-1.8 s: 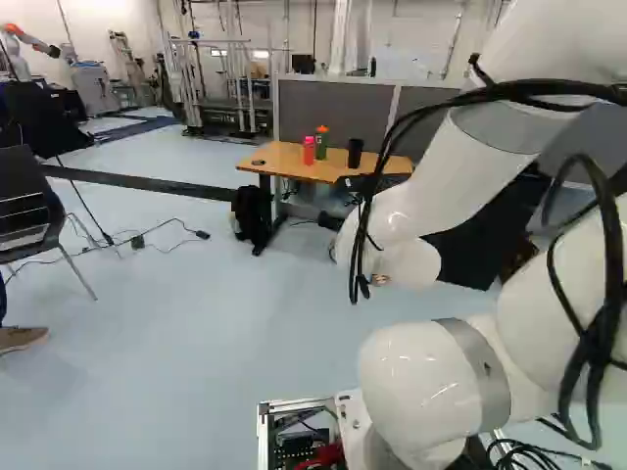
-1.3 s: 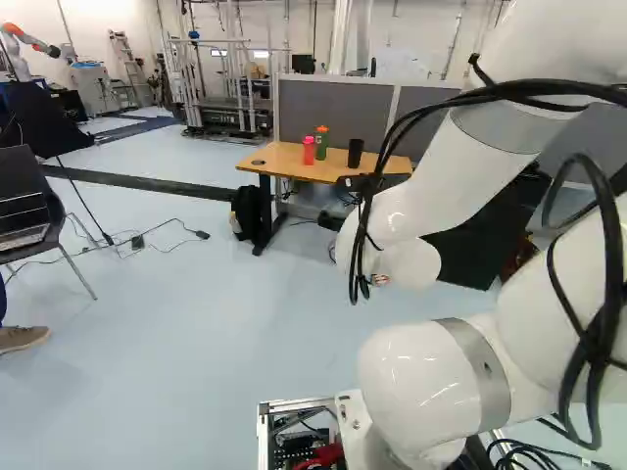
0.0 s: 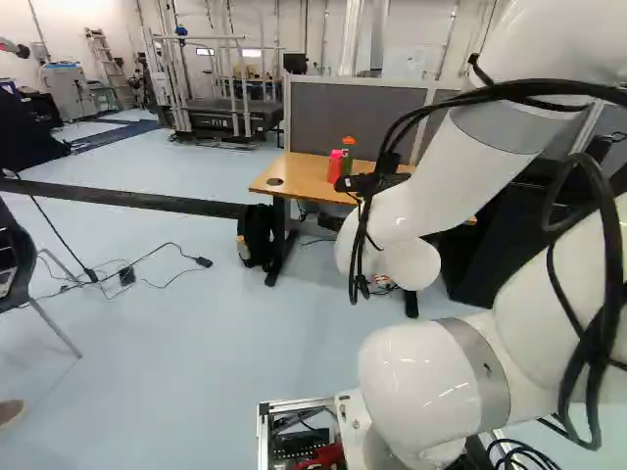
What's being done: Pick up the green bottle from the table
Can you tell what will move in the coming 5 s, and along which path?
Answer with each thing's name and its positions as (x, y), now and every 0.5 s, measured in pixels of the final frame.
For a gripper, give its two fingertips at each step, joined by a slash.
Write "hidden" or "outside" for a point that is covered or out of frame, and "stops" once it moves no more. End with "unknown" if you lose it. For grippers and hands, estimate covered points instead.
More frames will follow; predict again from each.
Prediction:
green bottle with orange cap: (347, 158) (341, 167) (336, 175) (337, 178) hidden hidden (338, 178) stops
robot's right gripper: (324, 213)/(367, 211) (324, 213)/(367, 211) (324, 213)/(367, 211) (317, 206)/(357, 204) (313, 192)/(352, 190) (311, 175)/(349, 173) (309, 159)/(346, 158) (313, 154)/(348, 155) (320, 156)/(354, 158) (319, 161)/(352, 164) (319, 164)/(351, 167)

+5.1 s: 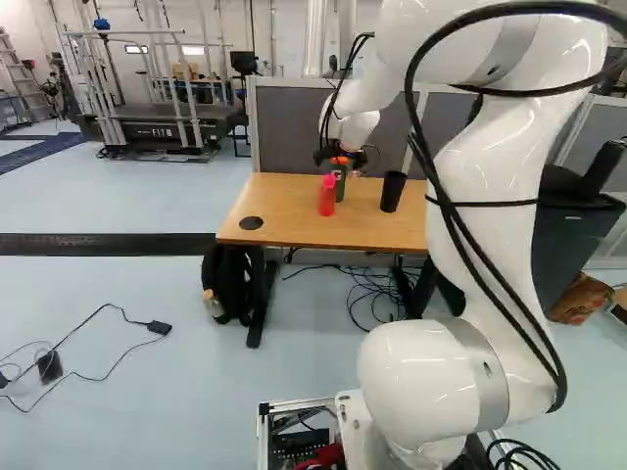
green bottle with orange cap: (338, 178) (338, 178) (338, 178) (338, 178) (338, 178) (340, 173) (343, 166) (345, 158) (350, 151) (355, 148) (361, 154)
robot's right gripper: (319, 165)/(351, 167) (319, 163)/(350, 165) (320, 167)/(350, 170) (321, 173)/(350, 175) (328, 175)/(342, 176) (329, 169)/(344, 171) (331, 162)/(346, 163) (334, 153)/(350, 155) (338, 146)/(354, 147) (344, 140)/(361, 142) (347, 149)/(365, 151)

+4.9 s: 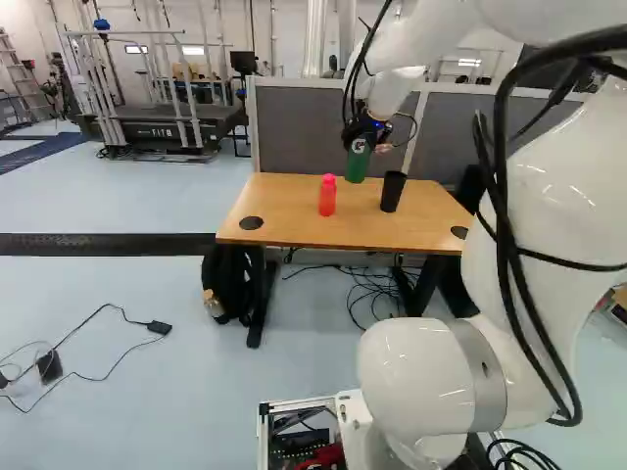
green bottle with orange cap: (360, 154) (364, 155) (367, 159) (366, 164) (363, 170) (360, 178) (355, 190) (353, 199) hidden hidden (350, 226)
robot's right gripper: (346, 148)/(364, 150) (350, 148)/(370, 150) (352, 153)/(373, 155) (352, 154)/(372, 157) (350, 160)/(370, 162) (347, 169)/(367, 171) (342, 182)/(362, 183) (338, 195)/(358, 195) (336, 204)/(356, 203) (334, 209)/(355, 208) (334, 211)/(354, 210)

